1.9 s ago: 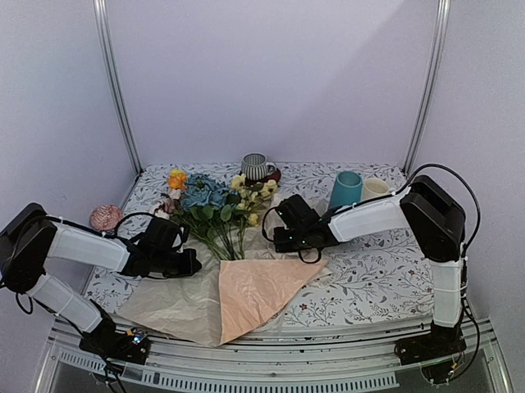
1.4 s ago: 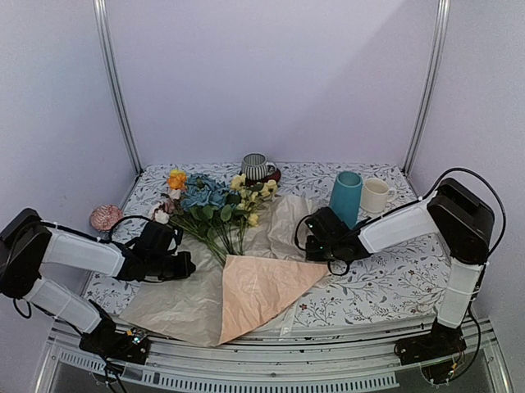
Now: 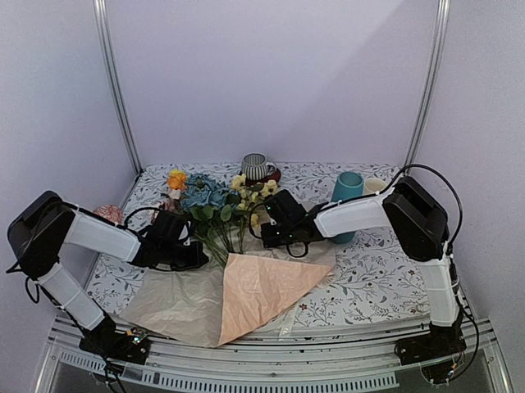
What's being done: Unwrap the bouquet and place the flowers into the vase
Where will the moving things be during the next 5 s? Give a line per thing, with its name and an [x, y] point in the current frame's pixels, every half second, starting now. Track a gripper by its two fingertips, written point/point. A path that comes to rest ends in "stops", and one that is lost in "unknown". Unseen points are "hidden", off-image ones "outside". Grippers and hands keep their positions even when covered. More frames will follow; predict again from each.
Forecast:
teal vase: [344, 207] [344, 207] [344, 207] [344, 207] [344, 207] [344, 207] [354, 207] [371, 207] [386, 206] stops
robot's left gripper: [206, 259]/[206, 259] [185, 251]/[185, 251] [183, 255]/[183, 255] [183, 247]/[184, 247] [183, 250]/[184, 249] [183, 250]/[184, 250] [183, 251]/[184, 250] [183, 251]/[184, 250] [184, 251]/[185, 251] [190, 250]/[191, 249] [200, 260]/[201, 260]
robot's right gripper: [268, 236]/[268, 236] [278, 234]/[279, 234] [281, 218]/[292, 215] [310, 170]/[344, 165] [338, 178]/[370, 177] [334, 184]/[365, 183] [338, 185]/[363, 184] [379, 183]/[404, 185] [380, 178]/[410, 181] [369, 146]/[398, 147] [284, 213]/[285, 213]

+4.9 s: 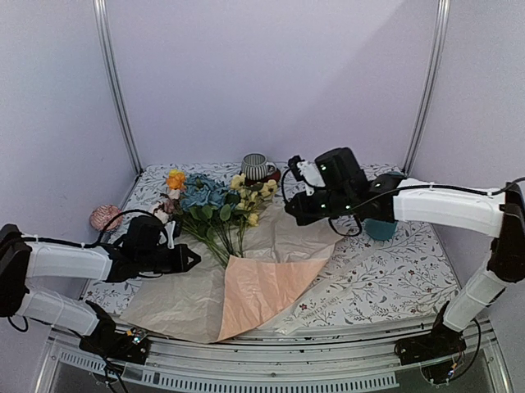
peach wrapping paper: [234, 273] [234, 273] [234, 273] [234, 273] [235, 275] [238, 279] [243, 285] [246, 290] stops
robot's left gripper: [199, 259]/[201, 259] [204, 266]/[205, 265] [199, 265]/[199, 265] [213, 262]/[214, 262] [256, 298]/[256, 298] [277, 355]/[277, 355] [268, 342]/[268, 342] [255, 342]/[255, 342] [250, 310]/[250, 310] [221, 275]/[221, 275] [206, 263]/[218, 263]
robot's right gripper: [287, 208]/[288, 208] [269, 248]/[270, 248] [309, 247]/[310, 247] [308, 241]/[308, 240] [297, 248]/[298, 248] [299, 256]/[299, 256] [299, 302]/[300, 301] [316, 320]/[316, 319] [290, 270]/[291, 270] [267, 251]/[275, 248] [238, 220]/[265, 200]

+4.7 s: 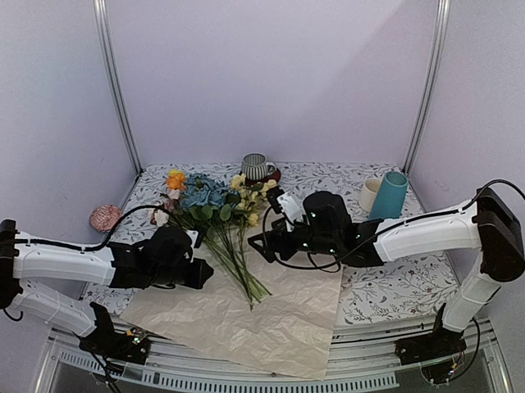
pink and coral rose stem: [194, 237] [194, 237] [194, 237] [194, 237] [194, 237] [194, 237] [191, 237] [182, 231] [171, 219] [156, 199] [158, 178]
white and mauve flower stem: [203, 231] [203, 231] [203, 231] [203, 231] [203, 231] [203, 231] [202, 230] [199, 229] [197, 228] [191, 227] [192, 223]
robot's left gripper: [209, 271]/[213, 271] [205, 262]/[215, 260] [210, 261]/[219, 257] [209, 259]/[218, 255] [209, 257]/[217, 253] [210, 255]/[216, 251] [212, 253]/[214, 252] [199, 246]/[200, 245] [182, 240]/[183, 239] [162, 229]/[163, 229] [165, 214]/[166, 213]
robot's right gripper: [249, 241]/[272, 226] [234, 217]/[261, 196] [224, 211]/[250, 186] [217, 201]/[243, 175] [229, 211]/[253, 184] [233, 221]/[257, 195] [235, 219]/[259, 193] [236, 220]/[260, 194] [238, 220]/[262, 194] [242, 221]/[266, 196] [244, 226]/[268, 200]

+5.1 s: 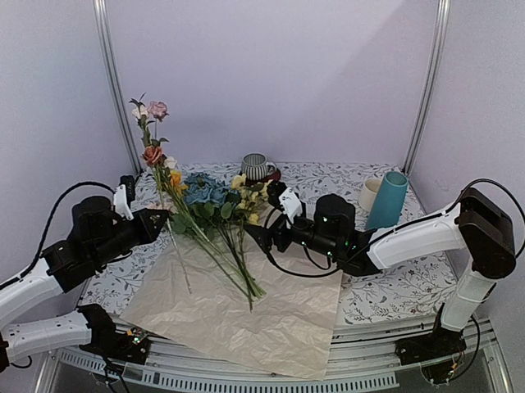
pink and coral rose stem: [159, 174] [128, 180] [143, 173] [176, 193] [197, 227] [199, 235] [192, 235] [187, 234] stops
white and mauve flower stem: [193, 223] [177, 228] [182, 226] [184, 225] [191, 233] [191, 235] stops
robot's left gripper: [165, 213]/[166, 213] [140, 214]/[141, 213] [155, 208]/[156, 207] [185, 228]/[186, 227] [207, 258]/[207, 257] [202, 257]/[213, 253] [186, 260]/[204, 252] [185, 266]/[194, 258] [188, 261]/[195, 251] [189, 263]/[197, 254] [191, 263]/[198, 253]
robot's right gripper: [245, 226]/[269, 201] [246, 226]/[270, 201] [246, 226]/[270, 202] [246, 226]/[270, 202] [246, 228]/[270, 204] [247, 230]/[271, 206] [247, 231]/[271, 207] [247, 232]/[270, 207] [252, 233]/[276, 209] [253, 229]/[277, 206] [261, 237]/[286, 215]

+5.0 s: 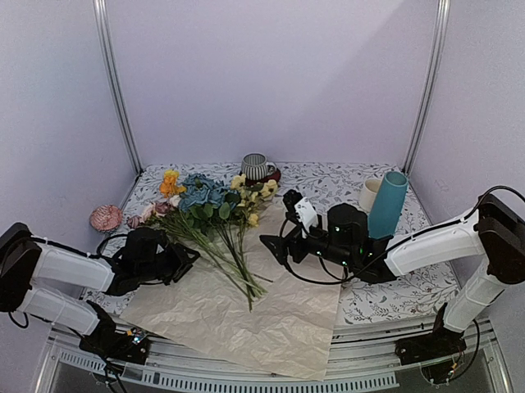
pink and coral rose stem: [187, 234] [187, 234] [187, 234] [187, 234] [187, 234] [187, 235] [181, 235] [164, 228] [152, 221] [158, 217] [170, 221]
robot's left gripper: [191, 263]/[198, 253] [193, 262]/[199, 252] [193, 264]/[198, 255] [195, 260]/[200, 252] [199, 257]/[203, 249] [200, 253]/[203, 248] [195, 243]/[196, 241] [177, 236]/[178, 235] [163, 231]/[163, 230] [164, 219]/[165, 219] [190, 233]/[191, 232]

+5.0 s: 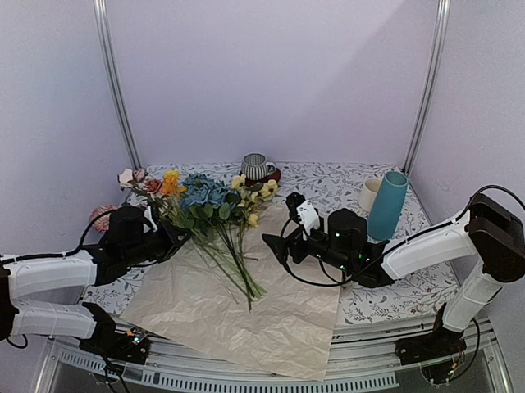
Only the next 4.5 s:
pink and coral rose stem: [171, 221] [176, 235] [178, 247] [175, 256] stops
robot's left gripper: [190, 233]/[191, 232] [198, 245]/[200, 244] [191, 255]/[200, 242] [189, 265]/[196, 253] [184, 269]/[189, 258] [184, 268]/[187, 261] [183, 266]/[186, 258] [175, 266]/[181, 247] [165, 278]/[170, 251] [176, 286]/[185, 260]

